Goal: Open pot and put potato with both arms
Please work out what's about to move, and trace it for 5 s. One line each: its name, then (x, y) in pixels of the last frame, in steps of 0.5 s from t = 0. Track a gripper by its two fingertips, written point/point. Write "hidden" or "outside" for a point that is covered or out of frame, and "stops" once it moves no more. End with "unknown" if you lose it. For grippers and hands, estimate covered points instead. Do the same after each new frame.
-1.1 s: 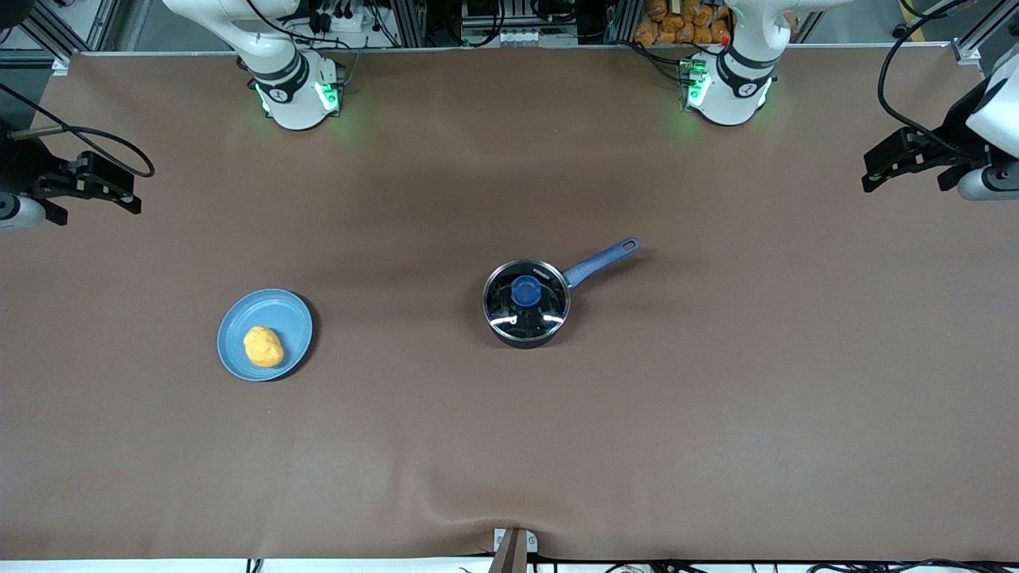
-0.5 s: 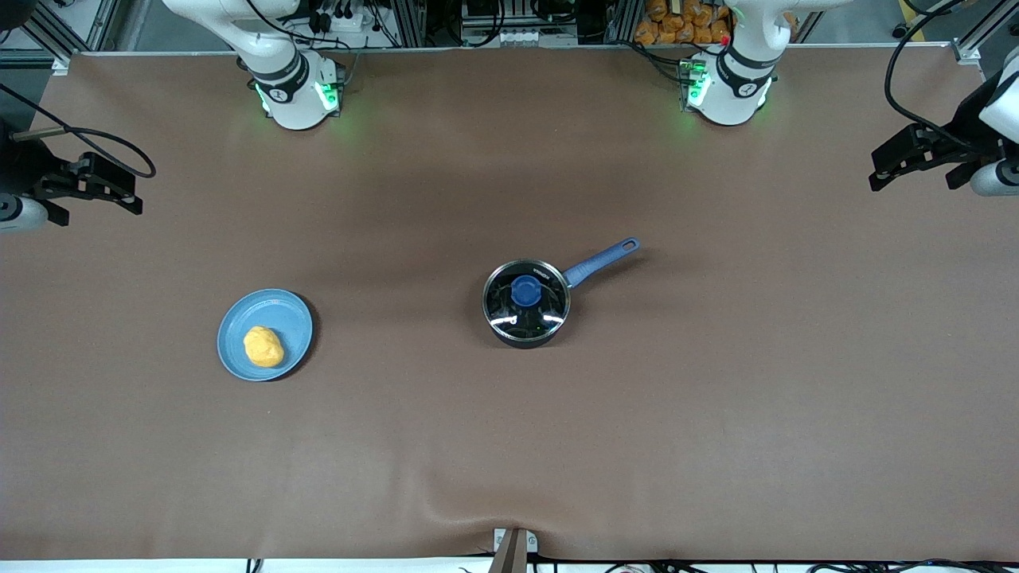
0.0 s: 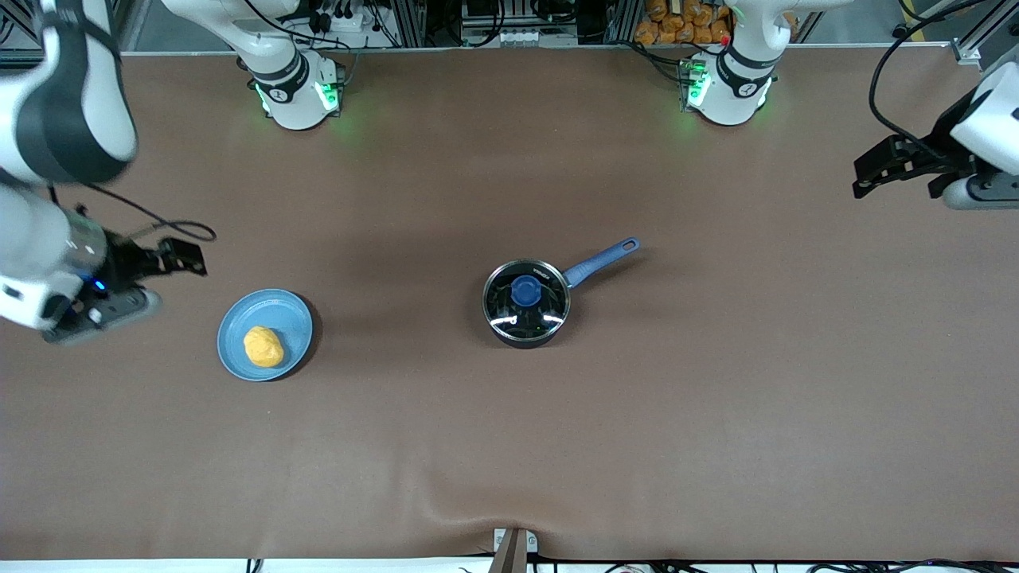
yellow potato: (264, 347) (264, 347) (264, 347) (266, 350) (266, 350) (269, 355) (283, 357) (328, 347) (373, 336) (413, 322) (452, 309)
glass lid with blue knob: (525, 299) (525, 299) (525, 299) (525, 299) (525, 299) (525, 299) (526, 299) (526, 298) (527, 298) (535, 296) (586, 307)
robot's left gripper: (857, 194)/(926, 192) (779, 208)/(845, 212) (691, 236)/(754, 238) (581, 263)/(637, 260) (527, 281)/(578, 279) (507, 285)/(555, 284) (498, 286)/(544, 287) (503, 290)/(546, 289) (510, 292)/(540, 292) (514, 284)/(543, 284) (574, 296)/(607, 296)
robot's right gripper: (145, 290)/(200, 268) (203, 346)/(241, 316) (235, 360)/(267, 330) (244, 362)/(275, 334) (247, 359)/(276, 333) (255, 354)/(273, 337) (261, 366)/(280, 348) (312, 355)/(334, 340) (362, 335)/(387, 323) (397, 319)/(422, 310) (437, 306)/(464, 301)

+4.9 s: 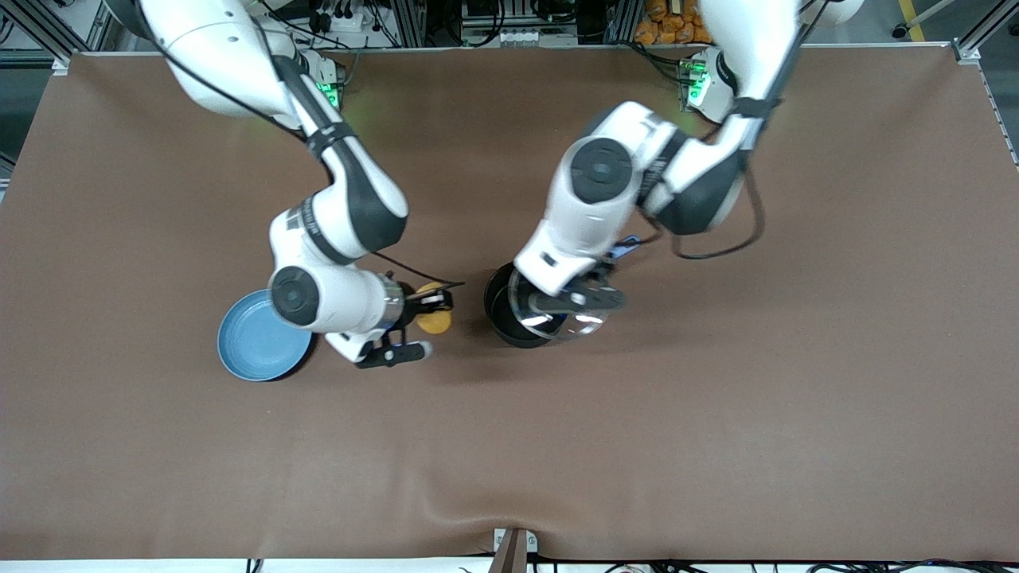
yellow potato: (433, 314) (518, 291) (539, 294) (536, 302) (535, 305) (535, 306) hidden (532, 301) stops
glass lid with blue knob: (556, 298) (693, 339) (762, 350) (774, 356) (773, 353) (770, 349) stops
robot's left gripper: (543, 284)/(575, 283) (680, 328)/(715, 330) (754, 340)/(787, 346) (766, 346)/(796, 355) (763, 340)/(792, 349) (764, 339)/(792, 347) (760, 334)/(787, 343) (764, 330)/(792, 339) (792, 344)/(841, 354) (840, 266)/(902, 269) (845, 212)/(911, 215)
robot's right gripper: (420, 311)/(447, 305) (502, 283)/(530, 278) (522, 288)/(549, 284) (520, 301)/(546, 296) (521, 302)/(547, 298) (515, 305)/(553, 299) (511, 319)/(554, 314) (460, 331)/(507, 329) (294, 326)/(348, 330) (164, 295)/(222, 297) (87, 280)/(147, 277)

